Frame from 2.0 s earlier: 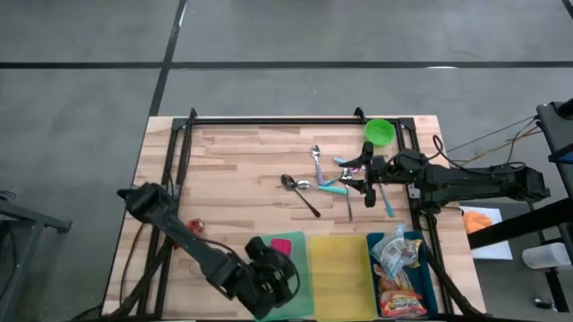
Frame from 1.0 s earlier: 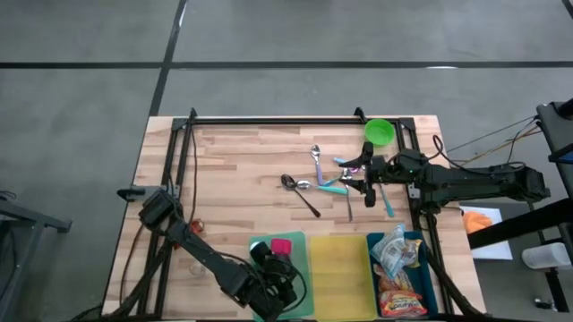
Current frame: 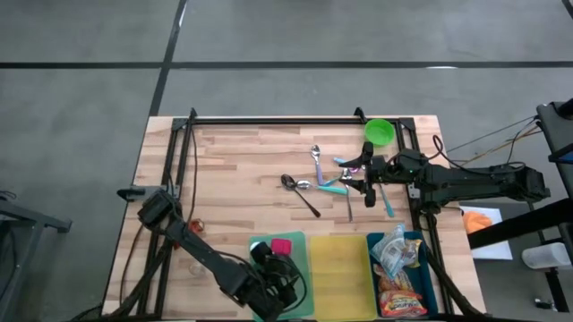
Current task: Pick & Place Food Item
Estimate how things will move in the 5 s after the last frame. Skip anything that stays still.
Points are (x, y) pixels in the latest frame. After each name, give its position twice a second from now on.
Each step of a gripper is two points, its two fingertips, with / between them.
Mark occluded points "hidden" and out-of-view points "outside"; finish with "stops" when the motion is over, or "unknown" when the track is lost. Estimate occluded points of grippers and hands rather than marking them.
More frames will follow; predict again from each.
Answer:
robot's left gripper: (286, 254)/(299, 276) (282, 247)/(295, 271) (244, 241)/(264, 255) (190, 265)/(216, 266) (181, 273)/(206, 270) (185, 270)/(209, 267) (187, 269)/(210, 267) (194, 269)/(204, 268) stops

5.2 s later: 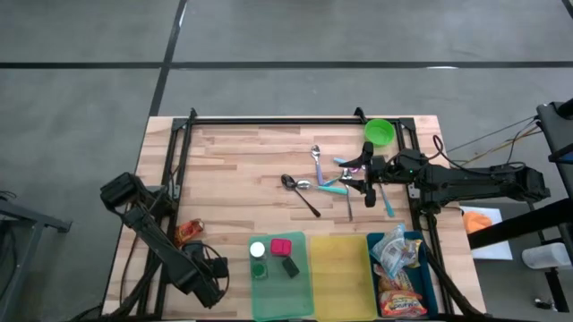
robot's left gripper: (194, 270)/(206, 269) (202, 274)/(214, 273) (219, 281)/(230, 280) (246, 278)/(257, 280) (254, 286)/(265, 288) (258, 286)/(269, 286) (258, 286)/(271, 287) (257, 286)/(274, 287) (247, 283)/(266, 284) (225, 271)/(244, 270) (200, 259)/(219, 260)

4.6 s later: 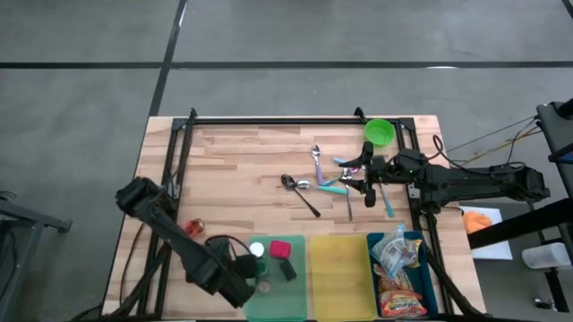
red snack packet: (188, 231) (188, 231) (188, 231) (188, 231) (188, 231) (188, 231) (188, 231) (191, 227) (203, 222) (225, 217) (239, 215)
robot's left gripper: (219, 268)/(239, 267) (196, 258)/(215, 259) (183, 255)/(202, 259) (180, 251)/(199, 253) (202, 239)/(220, 240) (215, 230)/(232, 233) (188, 233)/(205, 227) (186, 226)/(202, 220) (205, 219)/(219, 216) (235, 213)/(248, 213) (242, 209)/(256, 211)

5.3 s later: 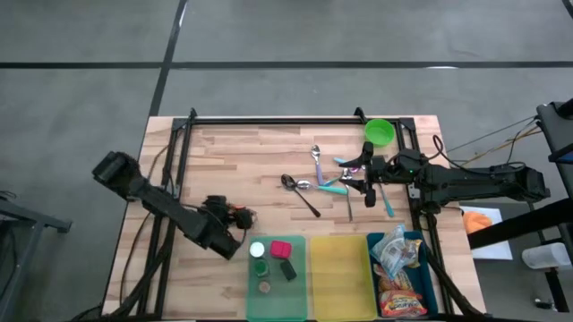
robot's left gripper: (232, 206)/(246, 208) (226, 213)/(237, 225) (227, 215)/(235, 230) (227, 216)/(234, 230) (227, 219)/(232, 234) (227, 216)/(231, 231) (228, 209)/(234, 223) (230, 208)/(235, 221) (232, 214)/(233, 218) (233, 216)/(233, 216) (232, 224)/(232, 224)

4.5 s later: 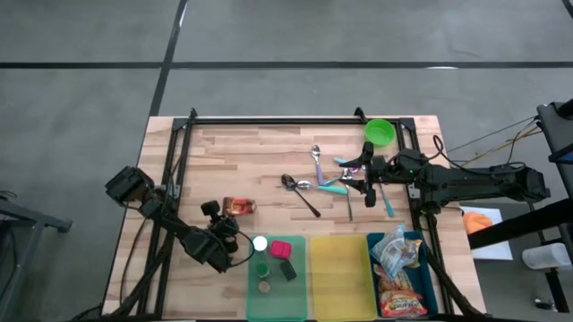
red snack packet: (239, 207) (235, 214) (230, 222) (229, 230) (228, 234) stops
robot's left gripper: (233, 216)/(233, 216) (232, 224)/(232, 224) (229, 235)/(229, 235) (229, 242)/(229, 242) (230, 245)/(230, 245) (228, 244)/(233, 248) (228, 244)/(234, 249) (226, 227)/(232, 233) (225, 215)/(240, 229) stops

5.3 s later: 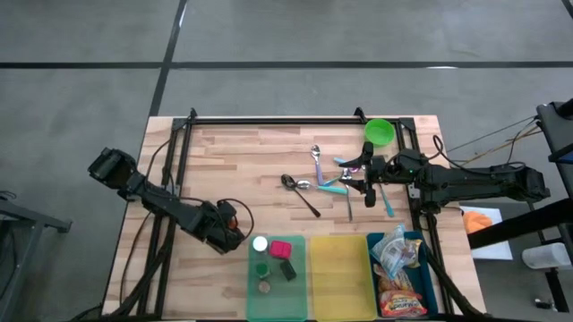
red snack packet: (227, 234) (226, 233) (215, 244) (225, 249) (234, 260) (236, 292) (241, 308) (246, 318) (249, 317) (252, 316) (260, 317)
robot's left gripper: (226, 217)/(238, 230) (228, 220)/(236, 229) (223, 226)/(232, 235) (227, 228)/(237, 237) (241, 241)/(253, 245) (243, 278)/(254, 281) (246, 305)/(258, 308) (249, 310)/(260, 312) (253, 315)/(264, 312) (254, 311)/(265, 304) (263, 316)/(272, 308)

